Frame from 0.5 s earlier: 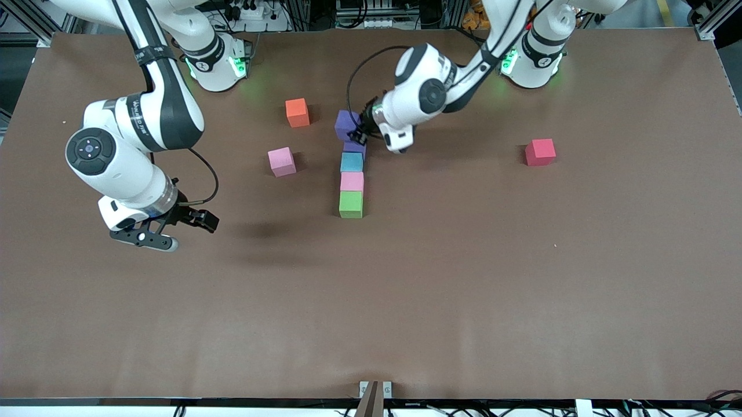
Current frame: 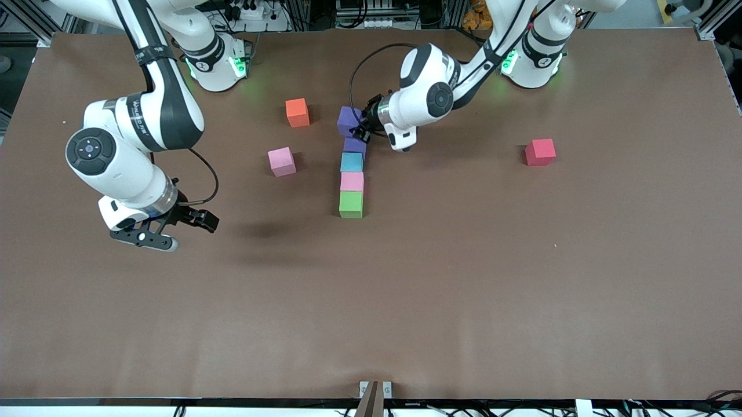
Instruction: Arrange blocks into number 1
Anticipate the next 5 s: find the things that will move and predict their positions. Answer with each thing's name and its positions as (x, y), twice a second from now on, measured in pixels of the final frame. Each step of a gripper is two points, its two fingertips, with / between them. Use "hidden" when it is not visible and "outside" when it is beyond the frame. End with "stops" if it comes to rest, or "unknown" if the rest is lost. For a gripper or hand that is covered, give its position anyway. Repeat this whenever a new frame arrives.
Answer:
purple cube: (349, 122) (352, 119) (354, 117) (357, 115) (358, 116) (358, 119) (357, 122) (358, 127) (359, 133) stops
robot's right gripper: (177, 222)/(211, 229) (177, 222)/(211, 229) (177, 222)/(211, 229) (177, 222)/(211, 229) (177, 222)/(211, 230) (177, 222)/(211, 230) (176, 225)/(211, 232) (179, 228)/(214, 235) (176, 232)/(211, 238) (177, 237)/(212, 244) (173, 240)/(209, 248)

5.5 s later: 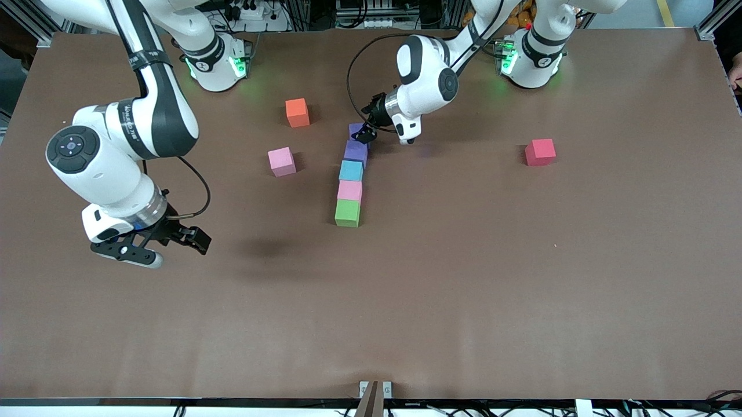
robot's left gripper: (353, 137)/(361, 113) (367, 147)/(374, 123) (395, 164)/(406, 139) (431, 177)/(448, 152) (483, 199)/(506, 174) (507, 208)/(537, 187) (544, 207)/(579, 193) (574, 200)/(616, 193) (594, 181)/(640, 179) (610, 156)/(660, 158) (614, 130)/(666, 133)
robot's right gripper: (168, 243)/(203, 251) (165, 249)/(199, 258) (147, 240)/(184, 249) (119, 229)/(161, 236) (91, 199)/(138, 206) (73, 175)/(121, 182) (61, 166)/(109, 173) (42, 163)/(89, 166) (19, 140)/(66, 142) (27, 141)/(74, 142) (28, 141)/(75, 141)

